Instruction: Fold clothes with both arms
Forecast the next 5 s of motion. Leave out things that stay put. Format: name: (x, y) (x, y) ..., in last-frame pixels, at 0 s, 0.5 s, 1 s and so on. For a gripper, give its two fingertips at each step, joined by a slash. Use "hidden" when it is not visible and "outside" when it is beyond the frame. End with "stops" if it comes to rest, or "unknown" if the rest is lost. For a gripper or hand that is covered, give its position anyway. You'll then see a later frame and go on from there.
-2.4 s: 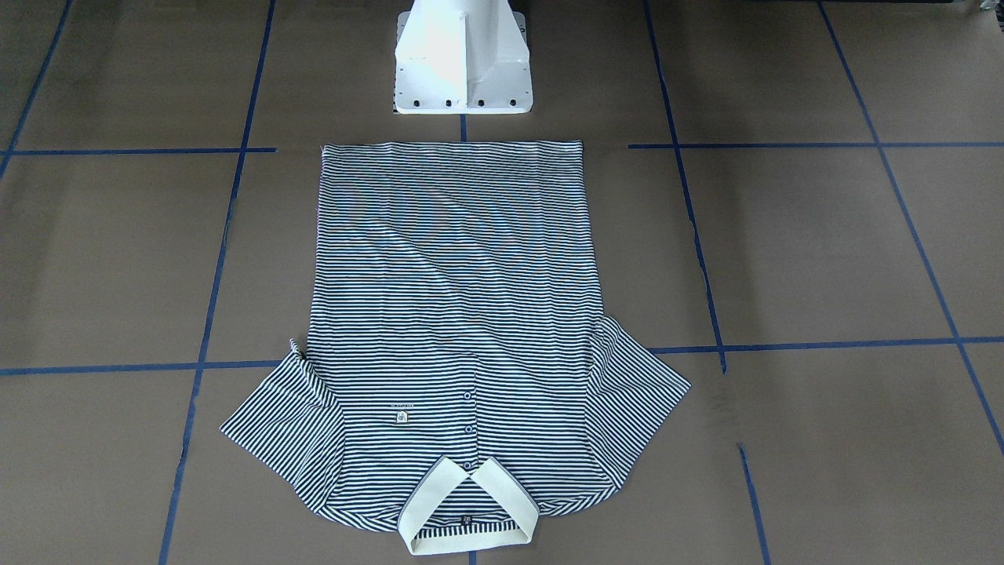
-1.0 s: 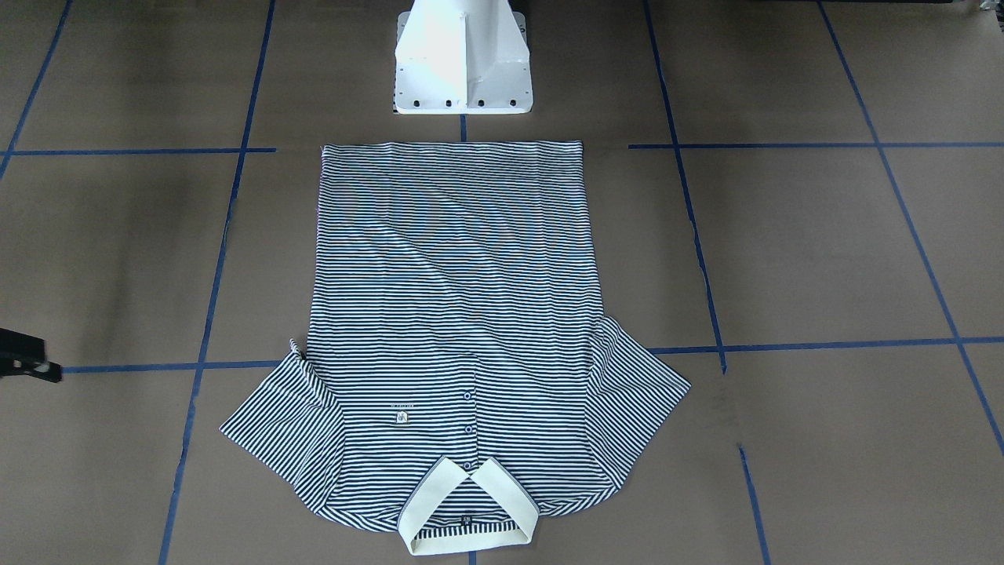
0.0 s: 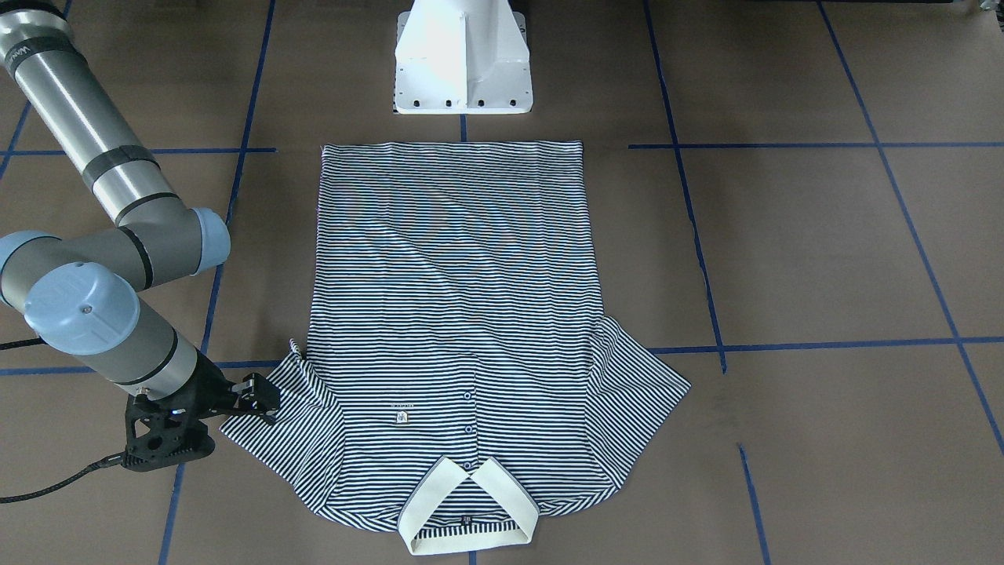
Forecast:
robot's right gripper: (272, 420)/(210, 435) (265, 424)/(206, 437) (266, 421)/(211, 433) (260, 427)/(234, 433) (267, 429)/(266, 429) (340, 420)/(339, 420) (421, 395)/(419, 396) (445, 386)/(405, 401) (432, 397)/(369, 420) (385, 402)/(322, 422) (381, 383)/(322, 402)

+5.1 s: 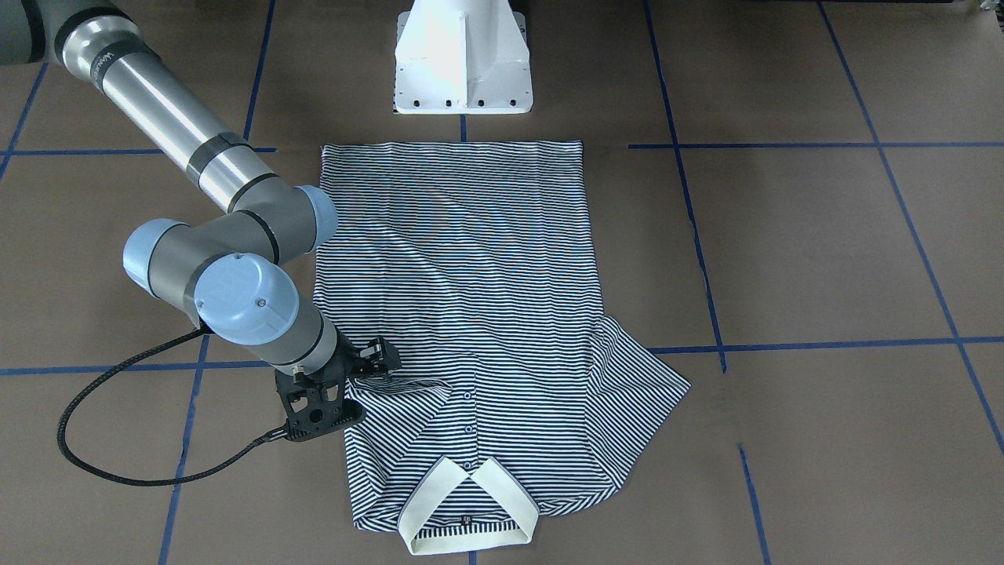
robot's left gripper: outside outside outside outside (945, 340)/(878, 336) (775, 367)/(718, 372) (712, 382)/(659, 387) (697, 387)/(645, 392) (680, 393)/(643, 396) (634, 401)/(631, 401) (560, 405)/(559, 406)
robot's right gripper: (386, 378)/(328, 397) (410, 357)/(355, 377) (449, 331)/(396, 354) (471, 309)/(417, 331) (403, 321)/(336, 331) (274, 354)/(199, 367) (248, 361)/(172, 375) stops

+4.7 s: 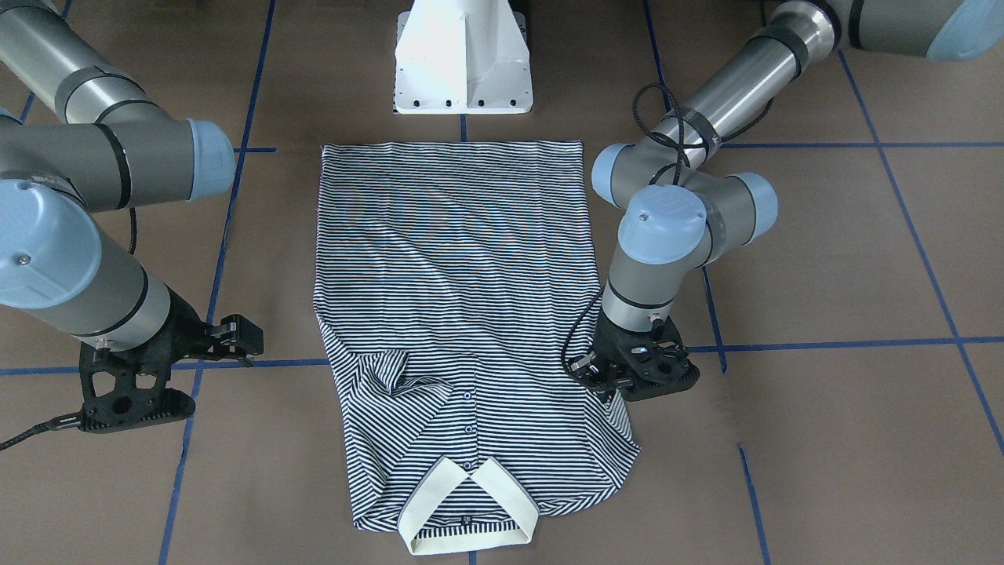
robot's left gripper: (605, 401)/(603, 401) (546, 411)/(545, 411) (536, 402)/(502, 409) (576, 315)/(518, 319) (598, 254)/(538, 250) (591, 233)/(531, 226) (586, 229)/(527, 222) stops
robot's right gripper: (249, 360)/(173, 373) (240, 361)/(167, 376) (246, 357)/(175, 372) (308, 268)/(246, 273) (348, 201)/(291, 203) (345, 191)/(292, 188) (355, 176)/(306, 170) (357, 169)/(309, 163) (355, 167)/(312, 161) (347, 164)/(317, 160) (337, 157)/(336, 157)

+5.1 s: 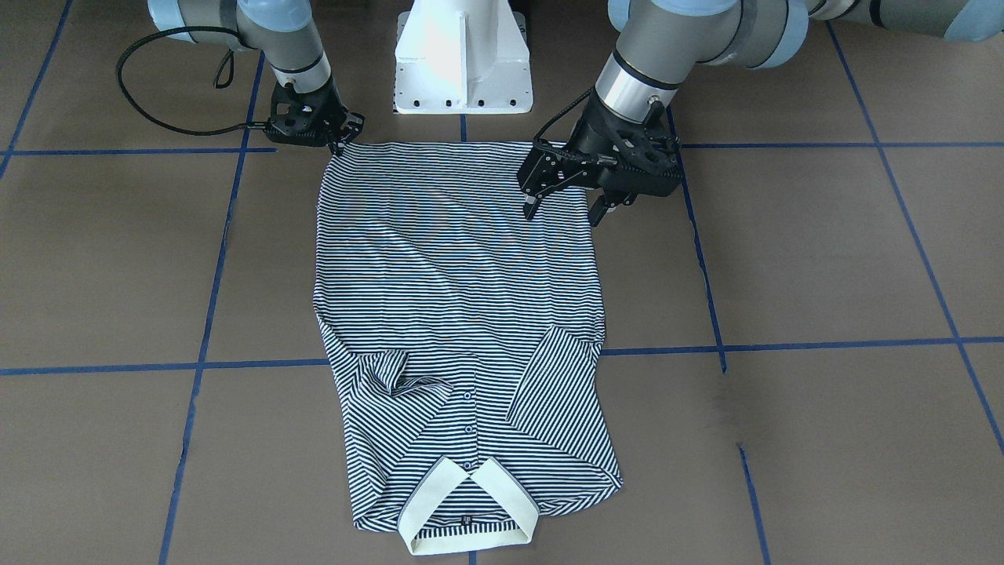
striped polo shirt with white collar: (463, 341) (463, 341) (463, 341) (463, 341) (463, 341) (463, 341) (463, 341) (462, 336) (460, 318) (457, 286) (456, 273)
robot's left gripper: (587, 224)/(528, 217) (583, 177)/(534, 181) (583, 139)/(542, 154) (599, 142)/(559, 158) (599, 147)/(561, 164) (593, 146)/(558, 161) (584, 152)/(565, 160) (568, 147)/(568, 147) (565, 105)/(564, 105) (568, 60)/(567, 60) (579, 91)/(578, 91)
robot's right gripper: (339, 154)/(338, 154) (341, 154)/(340, 154) (344, 155)/(343, 155) (345, 155)/(344, 155) (345, 154)/(344, 154) (343, 155)/(342, 155) (342, 155)/(341, 155) (341, 154)/(340, 154) (320, 123)/(319, 123) (303, 83)/(302, 83) (300, 149)/(299, 150)

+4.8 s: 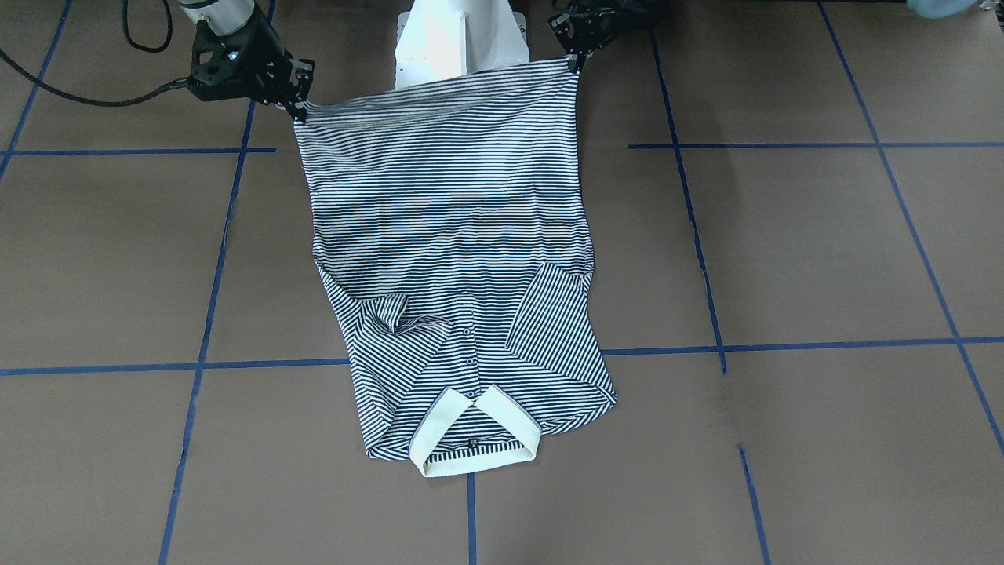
striped polo shirt with white collar: (455, 264) (460, 293) (465, 322) (469, 350) (470, 350) (470, 350) (471, 350) (471, 350) (461, 343) (445, 331) (424, 309)
robot's left gripper: (573, 72)/(572, 72) (602, 150)/(601, 150) (635, 269)/(634, 270) (642, 350)/(641, 350) (640, 365)/(638, 366) (657, 352)/(608, 363) (641, 331)/(586, 342) (632, 322)/(577, 333) (632, 322)/(578, 333) (623, 316)/(570, 326) (601, 294)/(548, 302)
robot's right gripper: (303, 118)/(301, 118) (297, 240)/(296, 241) (305, 379)/(304, 379) (330, 433)/(328, 433) (345, 428)/(343, 428) (348, 382)/(309, 390) (327, 307)/(271, 315) (346, 292)/(295, 299) (345, 295)/(315, 300) (325, 287)/(324, 287) (288, 214)/(287, 214)

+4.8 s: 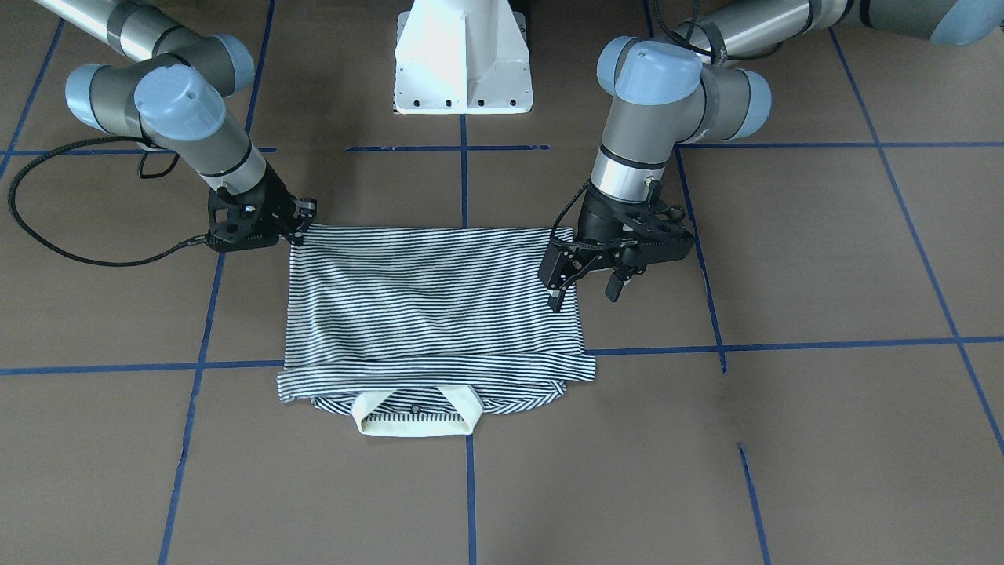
striped polo shirt with white collar: (435, 323) (399, 278) (363, 232) (361, 229) (361, 229) (361, 229) (361, 229) (361, 229) (371, 234) (401, 247) (430, 261)
robot's left gripper: (608, 303)/(554, 311) (586, 271)/(532, 277) (563, 246)/(509, 249) (538, 204)/(491, 215) (528, 191)/(488, 209) (520, 200)/(482, 219) (519, 200)/(487, 217) (509, 201)/(490, 210) (500, 205)/(499, 206) (528, 239)/(526, 240) (578, 301)/(577, 302)
robot's right gripper: (300, 243)/(299, 243) (272, 145)/(272, 146) (287, 101)/(268, 105) (302, 113)/(257, 128) (303, 126)/(255, 142) stops

